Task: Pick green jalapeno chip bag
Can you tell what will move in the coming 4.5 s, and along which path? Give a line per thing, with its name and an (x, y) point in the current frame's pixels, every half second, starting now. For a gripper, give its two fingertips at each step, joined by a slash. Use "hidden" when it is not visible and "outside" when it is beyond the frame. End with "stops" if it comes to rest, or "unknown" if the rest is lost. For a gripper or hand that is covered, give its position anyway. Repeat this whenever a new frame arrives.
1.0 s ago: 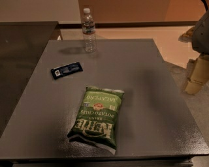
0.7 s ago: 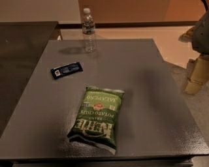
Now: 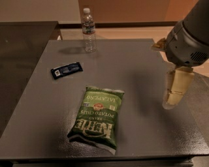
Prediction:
green jalapeno chip bag: (97, 118) (97, 118) (97, 118) (97, 118) (97, 118) (97, 118) (97, 119) (97, 118) (96, 111) (95, 97)
robot gripper: (152, 48)/(168, 107) (129, 57)/(149, 117) (110, 65)/(133, 121) (98, 70)/(122, 123) (93, 75)/(119, 124) (91, 82)/(120, 127) (92, 90)/(116, 124) (94, 94)/(109, 116) (97, 93)/(103, 105) (99, 77)/(105, 90)

